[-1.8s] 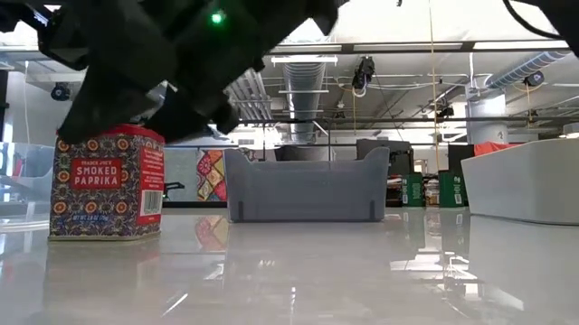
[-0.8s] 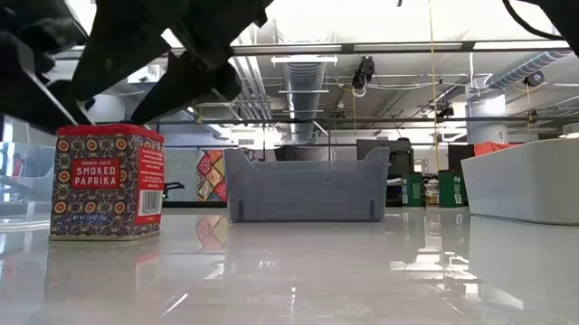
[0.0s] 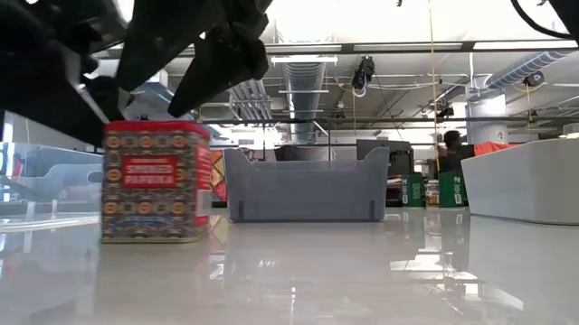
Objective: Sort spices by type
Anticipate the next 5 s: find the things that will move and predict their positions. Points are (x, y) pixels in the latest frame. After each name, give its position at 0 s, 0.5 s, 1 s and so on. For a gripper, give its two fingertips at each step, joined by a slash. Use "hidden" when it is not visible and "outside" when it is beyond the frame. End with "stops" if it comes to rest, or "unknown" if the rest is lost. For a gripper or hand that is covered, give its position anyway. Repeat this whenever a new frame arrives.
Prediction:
smoked paprika tin with red lid: (156, 181) (195, 180) (218, 181) (226, 181) (226, 181) (261, 139) (352, 106) (454, 78) (531, 85) (570, 144) (575, 171)
robot's left gripper: (146, 155)/(121, 151) (165, 143)/(141, 143) (149, 126)/(130, 119) (150, 129)/(131, 124) (150, 129)/(131, 124) (150, 129)/(131, 125) (150, 128)/(132, 122) (153, 125)/(134, 117) (155, 124)/(137, 116) (158, 123)/(141, 115) (165, 110)/(147, 100)
robot's right gripper: (130, 88)/(174, 112) (173, 121)/(205, 133) (187, 136)/(205, 145) (222, 152)/(222, 152) (222, 155)/(222, 154) (235, 107)/(235, 122) (387, 46)/(380, 60) (449, 8)/(454, 21) (535, 65)/(561, 71) (568, 121)/outside (569, 137)/outside

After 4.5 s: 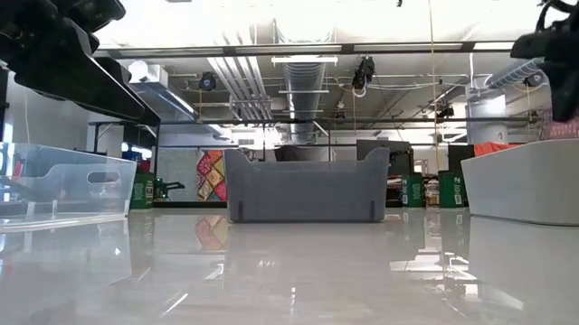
smoked paprika tin with red lid: (570, 144) (575, 171) (577, 168) (577, 168) (577, 172) stops
robot's left gripper: (158, 123)/(141, 115) (165, 110)/(147, 100) (165, 110)/(145, 102) (169, 106)/(153, 100) stops
robot's right gripper: (568, 121)/outside (569, 137)/outside (568, 146)/outside (552, 148)/outside (556, 158)/outside (564, 160)/outside (563, 164)/outside stops

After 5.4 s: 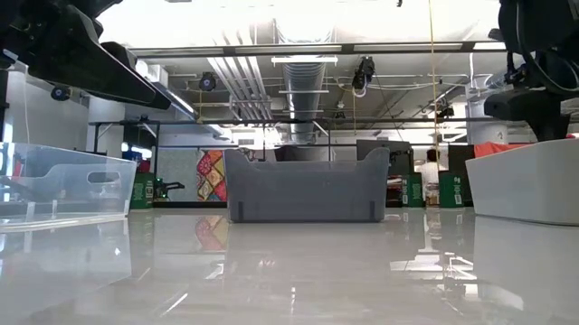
robot's left gripper: (169, 105)/(153, 98) (171, 100)/(155, 92) outside outside outside outside outside outside outside outside (106, 140)/(96, 139)
robot's right gripper: (561, 163)/outside (491, 108)/(535, 105) (357, 52)/(385, 62) (316, 19)/(342, 27) (319, 7)/(340, 14) outside/(339, 1) outside/(339, 2) outside/(338, 0) outside outside outside

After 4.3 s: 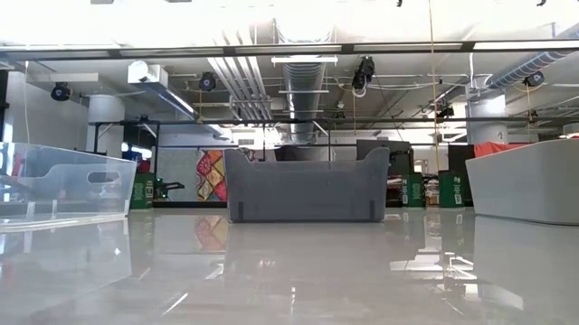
green spice tin: hidden hidden (168, 144) (183, 159) (188, 163) (191, 165) (193, 167) (197, 178) (200, 184) stops
robot's left gripper: outside (51, 136)/(37, 134) (168, 139)/(162, 135) (195, 155)/(191, 153) (197, 154)/(192, 150) (202, 153)/(196, 149) (206, 153)/(200, 149) (209, 152)/(202, 148) (199, 109)/(182, 93) (147, 51)/(115, 16) (139, 65)/(100, 23)
robot's right gripper: outside outside (338, 2)/(338, 18) (334, 11)/(335, 27) (341, 31)/(339, 42) (343, 31)/(341, 44) (337, 25)/(336, 40) (333, 21)/(334, 42) (282, 12)/(294, 43) (216, 41)/(245, 73) (168, 88)/(207, 107)

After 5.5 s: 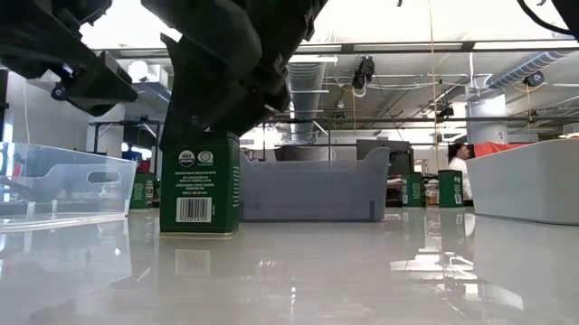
green spice tin: (200, 184) (200, 184) (203, 172) (300, 84) (337, 74) (334, 117) (336, 154) (349, 166) (352, 171) (353, 172) (351, 185)
robot's left gripper: (133, 97)/(94, 65) (136, 108)/(102, 81) (140, 58)/(103, 25) (139, 59)/(101, 28) (140, 58)/(102, 28) (148, 86)/(114, 62) (142, 118)/(113, 100) (143, 112)/(113, 94) stops
robot's right gripper: (170, 147)/(204, 149) (179, 149)/(199, 150) (189, 140)/(202, 142) (267, 27)/(278, 38) (355, 76)/(369, 77) (328, 110)/(343, 112) (326, 143)/(342, 145) (338, 154)/(355, 154) (341, 158)/(357, 159) (340, 161)/(358, 161) (340, 176)/(359, 175)

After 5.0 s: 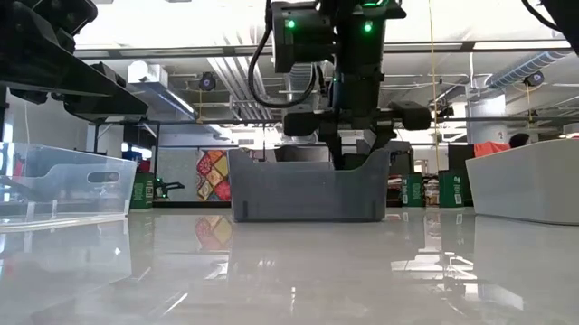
green spice tin: (413, 190) (413, 190) (413, 190) (413, 190) (413, 190) (413, 190) (413, 190) (410, 189) (399, 189) (344, 156) (299, 113)
robot's left gripper: (144, 109)/(113, 92) (144, 110)/(113, 93) (143, 110)/(113, 93) (143, 111)/(112, 94) (167, 121)/(149, 109) (186, 122)/(173, 114) (185, 116)/(172, 109) (185, 117)/(172, 110) (184, 115)/(171, 108) (185, 110)/(173, 103) (185, 96)/(173, 87)
robot's right gripper: (340, 176)/(359, 175) (336, 155)/(360, 154) (352, 117)/(383, 112) (387, 139)/(412, 131) (394, 152)/(418, 146) (392, 162)/(419, 158) (400, 178)/(422, 175) (405, 180)/(419, 179) (389, 179)/(400, 178) (331, 144)/(343, 146) (289, 84)/(301, 91)

